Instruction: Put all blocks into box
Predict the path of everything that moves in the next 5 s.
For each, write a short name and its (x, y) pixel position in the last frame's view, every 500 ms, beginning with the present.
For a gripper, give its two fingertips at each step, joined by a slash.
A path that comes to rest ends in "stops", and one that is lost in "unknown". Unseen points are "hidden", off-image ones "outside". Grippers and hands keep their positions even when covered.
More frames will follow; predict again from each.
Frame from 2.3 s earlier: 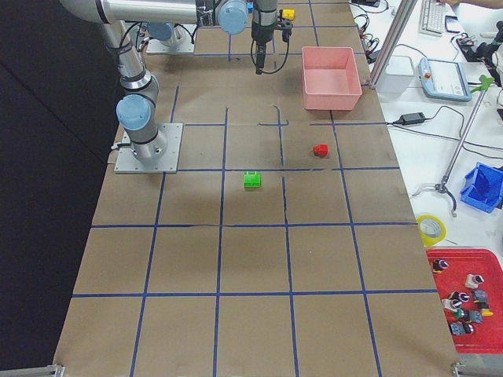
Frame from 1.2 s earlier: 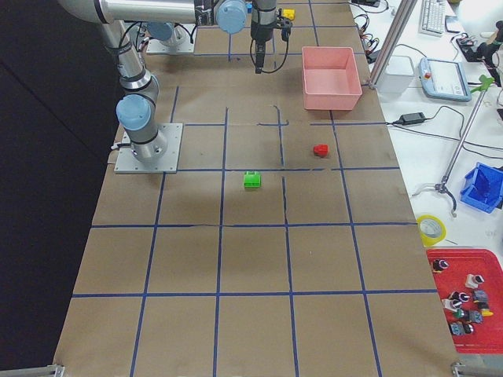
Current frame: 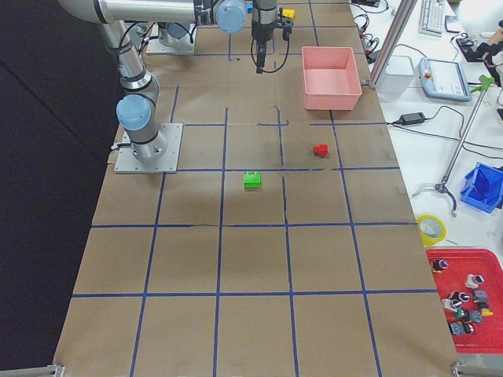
green block: (252, 180) (252, 180) (252, 180) (252, 180) (252, 180) (252, 180) (252, 180) (252, 180) (252, 180) (255, 177) (263, 165)
robot's left gripper: outside outside outside outside (262, 2)/(264, 10) (261, 6)/(263, 14) (259, 7)/(260, 15) (258, 9)/(259, 15) (257, 10)/(257, 15) outside/(261, 2) outside
robot's right gripper: (261, 58)/(260, 73) (261, 64)/(263, 79) (266, 90)/(269, 108) (270, 125)/(270, 143) (261, 149)/(260, 167) (258, 162)/(259, 180) (253, 169)/(255, 186) (253, 172)/(254, 190) (253, 174)/(254, 190) (252, 176)/(253, 188) (259, 164)/(261, 176)

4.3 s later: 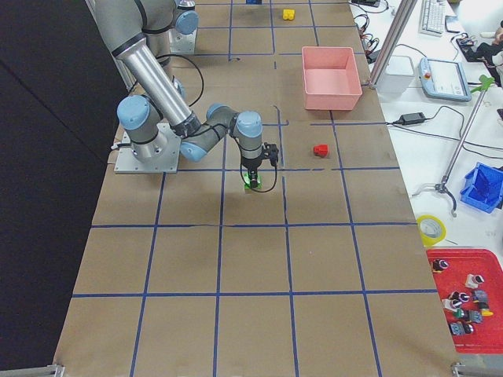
green block: (252, 181) (261, 168) (273, 149) (295, 109) (317, 70) (328, 58) (324, 63) (317, 71) (312, 76) stops
blue block: (254, 1) hidden hidden hidden hidden (317, 71) stops
robot's left gripper: (258, 3)/(258, 8) outside outside outside/(319, 5) (326, 35)/(327, 41) (326, 49)/(327, 56) (330, 30)/(333, 40) (328, 2)/(332, 10) outside outside outside
robot's right gripper: (252, 176)/(253, 188) (255, 170)/(256, 182) (279, 138)/(281, 150) (298, 89)/(301, 101) (315, 63)/(321, 75) (326, 52)/(333, 63) (325, 48)/(334, 64) (325, 49)/(335, 66) (321, 70)/(330, 86) (315, 103)/(320, 118) (323, 126)/(326, 141)

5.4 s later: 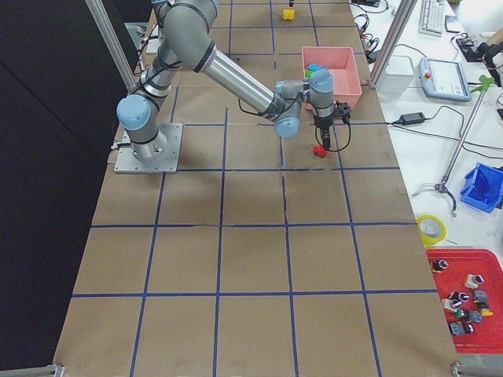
red block: (321, 150) (321, 150) (321, 150) (322, 144) (326, 118) (329, 92) (328, 62) (325, 72) (322, 83) stops
yellow block: (288, 14) (288, 14) (288, 14) (288, 14) hidden hidden hidden hidden hidden hidden (322, 55)
robot's left gripper: (291, 1)/(291, 9) (289, 9)/(290, 17) (287, 16)/(287, 24) (287, 18)/(287, 24) (289, 15)/(289, 20) outside/(291, 1) outside outside (318, 12)/(321, 18) (320, 36)/(324, 43) (319, 57)/(323, 64)
robot's right gripper: (324, 134)/(327, 149) (322, 140)/(324, 156) (320, 145)/(322, 159) (321, 148)/(322, 155) (326, 137)/(327, 143) (329, 96)/(330, 102) (328, 62)/(328, 68) (326, 56)/(325, 69) (325, 55)/(325, 73) (310, 66)/(314, 83) (280, 53)/(282, 69)

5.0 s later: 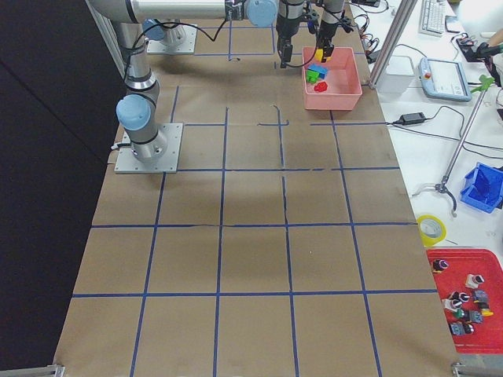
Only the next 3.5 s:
yellow block: (322, 55) (320, 64) (318, 71) stops
robot's left gripper: (319, 58)/(323, 65) (321, 55)/(327, 65) (318, 22)/(322, 32) outside/(300, 2) outside outside stops
robot's right gripper: (277, 51)/(279, 67) (253, 48)/(255, 64) (251, 48)/(253, 64) (251, 49)/(253, 64) (251, 49)/(253, 64) (252, 51)/(253, 66) (254, 53)/(256, 68) (256, 53)/(258, 68)

